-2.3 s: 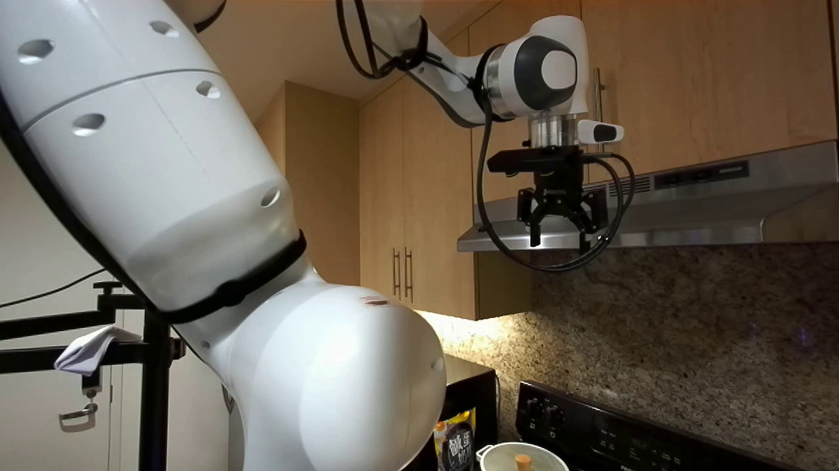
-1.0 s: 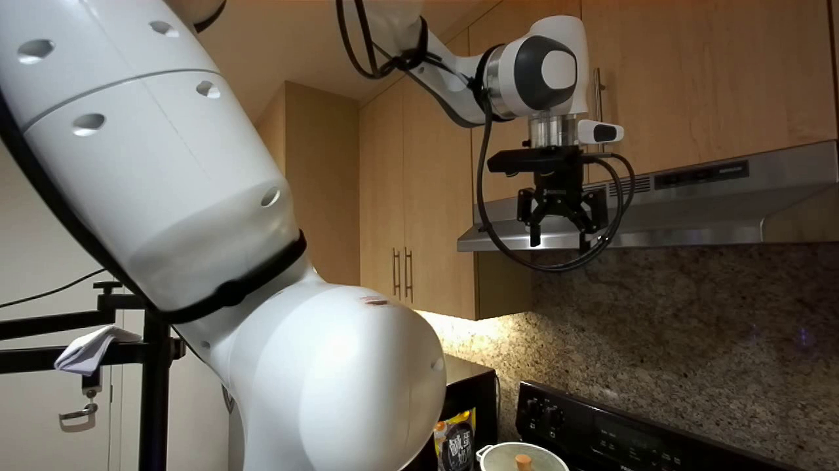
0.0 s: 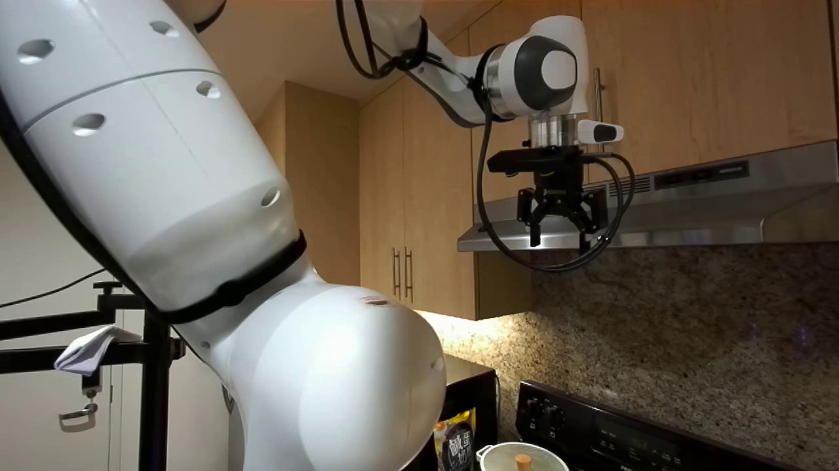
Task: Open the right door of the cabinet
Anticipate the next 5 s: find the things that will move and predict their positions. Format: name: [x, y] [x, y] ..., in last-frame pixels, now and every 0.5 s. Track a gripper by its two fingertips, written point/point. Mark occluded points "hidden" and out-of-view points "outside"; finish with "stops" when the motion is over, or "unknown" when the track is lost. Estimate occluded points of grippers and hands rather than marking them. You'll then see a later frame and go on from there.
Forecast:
gripper: [584, 255]/[538, 247] [584, 255]/[538, 247] [584, 255]/[538, 247] [584, 255]/[538, 247] [581, 248]/[537, 241] [576, 224]/[531, 222] [607, 189]/[558, 198] [627, 141]/[576, 158] [627, 136]/[576, 154] [627, 136]/[576, 153] [640, 96]/[588, 122]

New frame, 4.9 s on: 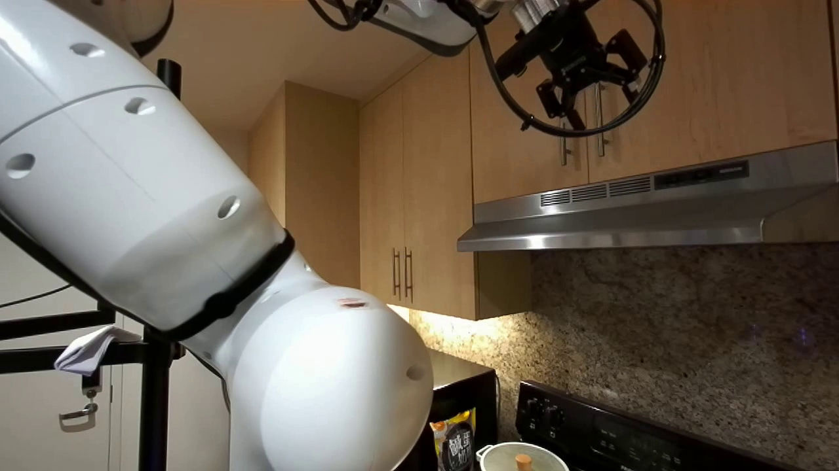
gripper: [637, 108]/[585, 132] [644, 67]/[591, 98] [654, 44]/[600, 79] [649, 34]/[601, 76] [642, 43]/[595, 83] [642, 42]/[595, 82] [642, 42]/[595, 82] [624, 46]/[581, 83] [593, 73]/[555, 103] [591, 77]/[553, 106] [588, 85]/[555, 117]

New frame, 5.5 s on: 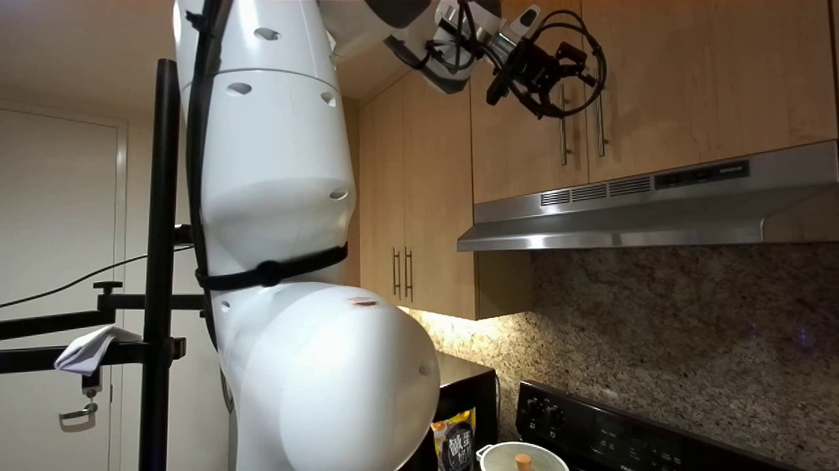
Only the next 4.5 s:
gripper: [594, 84]/[565, 114] [596, 80]/[574, 107] [608, 88]/[588, 113] [621, 87]/[601, 111] [628, 83]/[609, 108] [628, 84]/[613, 111] [628, 85]/[613, 111] [628, 85]/[614, 110] [629, 97]/[612, 120] [629, 94]/[612, 118]

